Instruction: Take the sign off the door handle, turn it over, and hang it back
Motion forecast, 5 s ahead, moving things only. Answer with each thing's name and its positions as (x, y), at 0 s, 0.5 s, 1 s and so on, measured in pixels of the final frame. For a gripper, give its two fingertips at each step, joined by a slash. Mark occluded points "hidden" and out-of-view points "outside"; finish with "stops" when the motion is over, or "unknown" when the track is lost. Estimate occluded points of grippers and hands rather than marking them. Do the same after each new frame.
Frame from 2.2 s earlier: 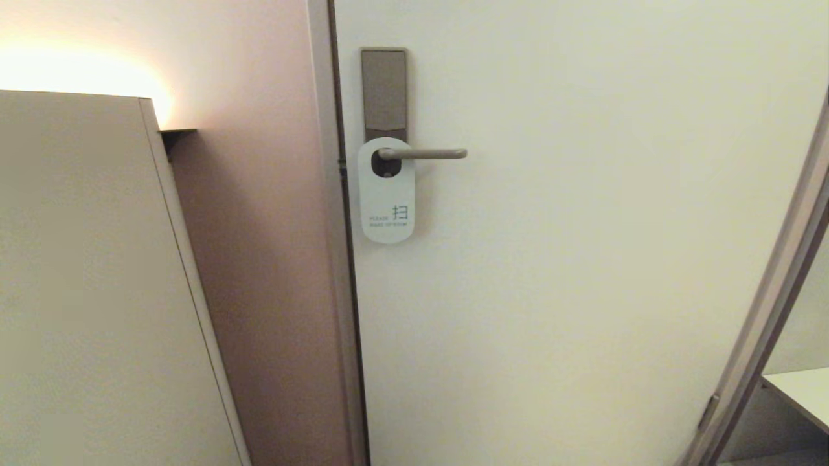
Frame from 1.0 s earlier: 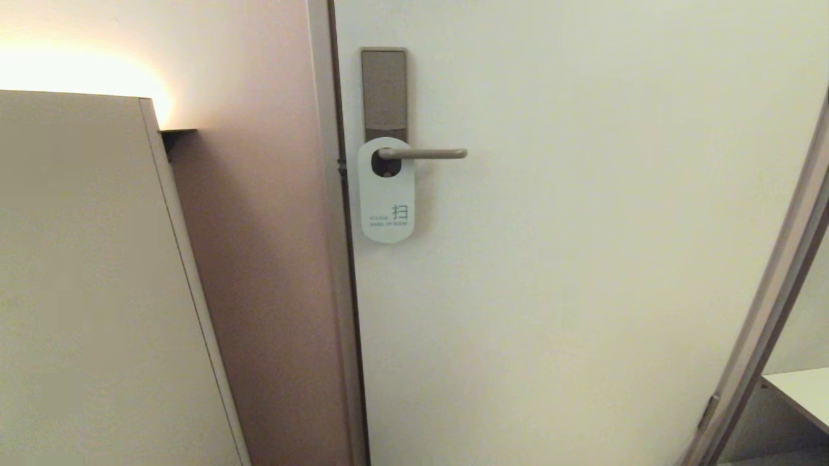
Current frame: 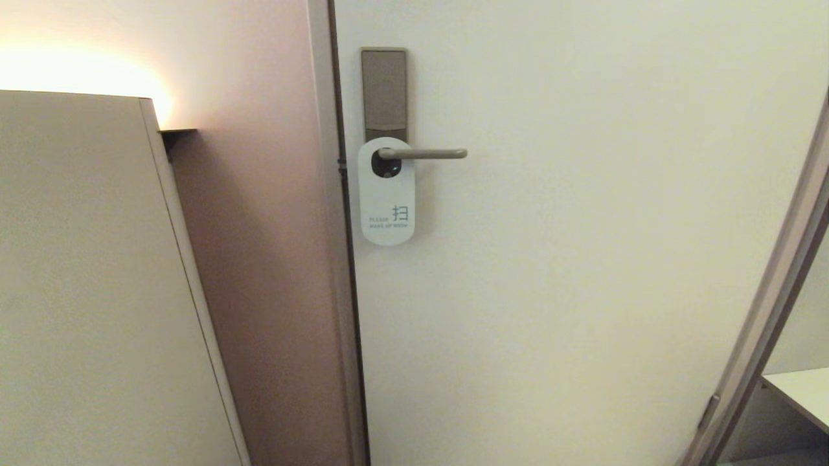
white door hanger sign: (387, 192) (357, 192) (336, 192) (316, 192) (299, 193) stops
robot's left gripper: outside outside outside outside outside outside outside outside (9, 222)/(11, 222) (138, 206)/(140, 206) (203, 216)/(204, 216)

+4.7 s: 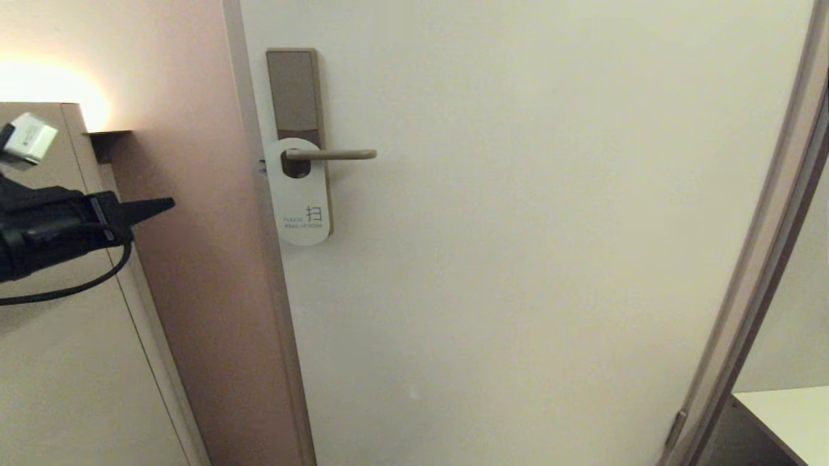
robot's left gripper: (173, 215)/(174, 215) (219, 220)/(220, 220) (242, 228)/(243, 228) (242, 231)/(256, 228) (244, 216)/(263, 212) (258, 214)/(276, 211) (274, 212)/(291, 211) (288, 205)/(304, 205) (290, 207)/(307, 208) (302, 214)/(318, 217) (303, 212)/(320, 215)

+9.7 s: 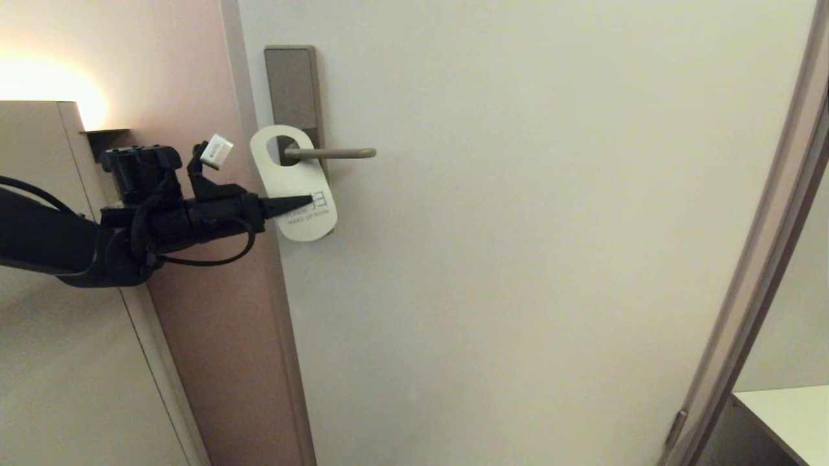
white door hanger sign: (294, 185) (297, 190) (300, 195) (303, 196) (313, 198) (326, 199) (334, 193) (345, 195) (356, 191) (369, 186) (376, 193)
robot's left gripper: (310, 207)/(311, 207) (315, 213)/(315, 214) (312, 211)/(313, 211) (311, 207)/(312, 207) (319, 207)/(320, 208) (337, 210)/(337, 211) (340, 204)/(341, 205) (353, 215)/(354, 215) (360, 207)/(360, 208) (375, 204)/(376, 205) (378, 213)/(379, 213)

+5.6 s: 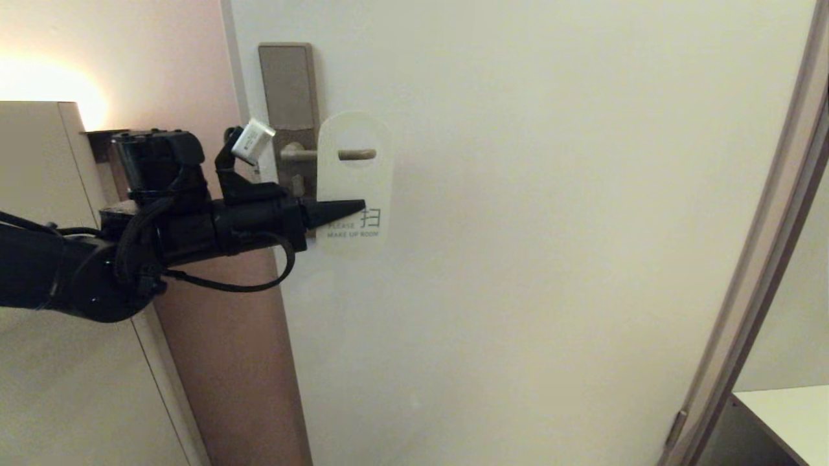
white door hanger sign: (355, 183) (313, 168) (274, 164) (298, 161) (359, 155) (409, 153) (431, 152) (456, 145) (480, 149) (486, 160) (489, 168)
robot's left gripper: (360, 213)/(361, 214) (326, 201)/(327, 201) (288, 203)/(289, 203) (307, 210)/(308, 211) (367, 183)/(368, 184) (416, 186)/(417, 186) (433, 186)/(434, 187) (457, 170)/(458, 170) (483, 178)/(484, 178) (489, 191)/(490, 191) (490, 195)/(491, 196)
robot's right gripper: outside outside outside outside outside outside outside (719, 244)/(721, 243) (616, 229)/(617, 229) (581, 212)/(582, 211) (543, 216)/(544, 216)

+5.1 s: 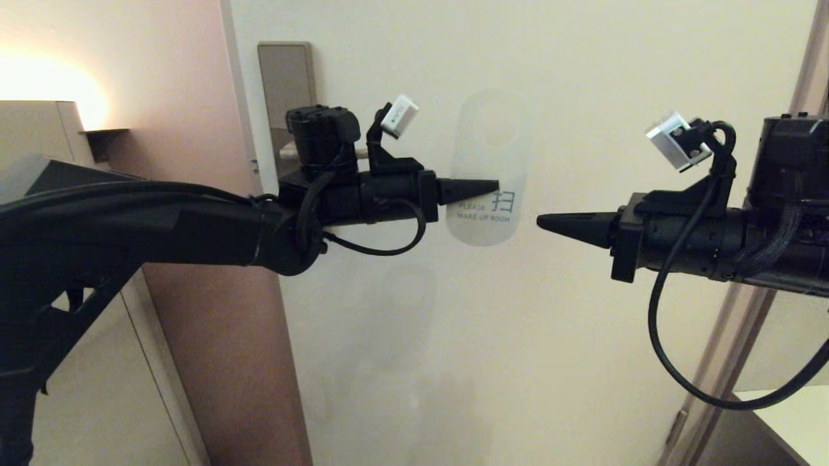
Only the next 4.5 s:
white door hanger sign: (490, 170) (493, 163) (497, 140) (505, 146) (512, 154) (518, 162) (518, 167) (519, 171) stops
robot's left gripper: (490, 194)/(491, 195) (492, 190)/(493, 190) (500, 169)/(501, 169) (507, 169)/(508, 169) (517, 182)/(518, 182) (520, 188)/(521, 188) (521, 193)/(522, 193) (520, 200)/(521, 200) (519, 202)/(520, 202) (512, 197)/(530, 199)
robot's right gripper: (540, 218)/(541, 217) (526, 229)/(539, 218) (507, 232)/(532, 211) (485, 239)/(515, 209) (490, 244)/(522, 212) (494, 247)/(526, 213) (503, 242)/(523, 221) (513, 234)/(515, 233) stops

